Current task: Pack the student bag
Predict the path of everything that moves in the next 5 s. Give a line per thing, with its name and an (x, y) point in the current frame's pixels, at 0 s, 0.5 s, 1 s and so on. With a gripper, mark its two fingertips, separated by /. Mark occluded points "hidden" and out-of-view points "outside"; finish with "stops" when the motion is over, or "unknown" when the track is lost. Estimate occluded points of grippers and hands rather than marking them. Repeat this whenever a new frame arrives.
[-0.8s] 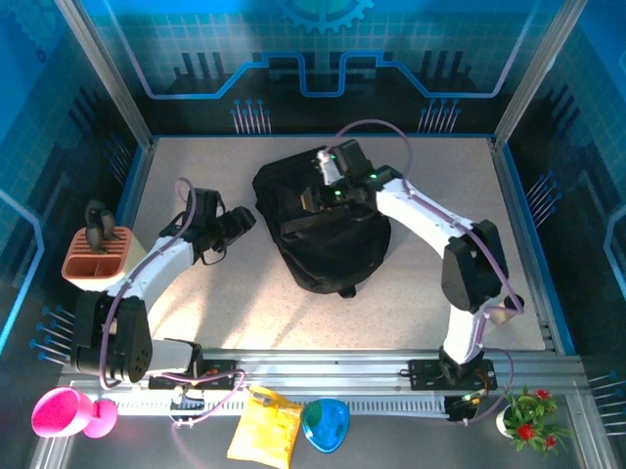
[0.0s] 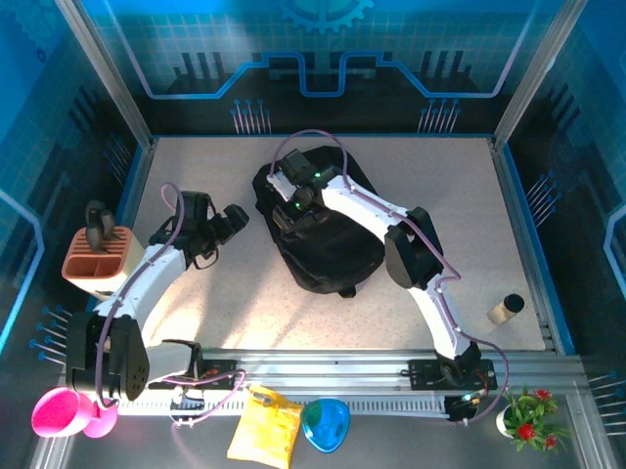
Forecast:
black backpack: (323, 217) (323, 217) (323, 217) (323, 217) (323, 217) (323, 217) (323, 217) (325, 215) (332, 209) (338, 204) (338, 204)
robot's left gripper: (219, 240)/(242, 219) (218, 240)/(242, 219) (218, 240)/(242, 219) (238, 236)/(256, 219) (272, 229)/(279, 221) (287, 229)/(290, 226) (283, 230)/(283, 230) (283, 222)/(284, 221) (282, 197)/(293, 192) (219, 210)/(253, 200) (180, 231)/(215, 220)
robot's right gripper: (281, 221)/(293, 212) (287, 219)/(294, 213) (283, 221)/(290, 217) (288, 215)/(288, 215) (293, 210)/(293, 210) (294, 210)/(294, 210) (335, 197)/(336, 197) (355, 192)/(356, 192) (364, 180)/(378, 180) (416, 186)/(453, 194) (438, 236)/(472, 245)

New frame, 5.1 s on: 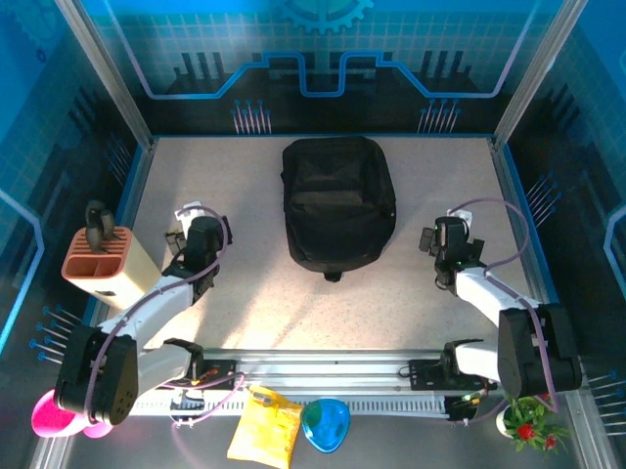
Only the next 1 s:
robot's left gripper: (179, 231)/(215, 220) (194, 226)/(228, 223) (202, 224)/(234, 222)
robot's right gripper: (435, 234)/(470, 242) (418, 218)/(453, 219) (409, 221)/(442, 219)

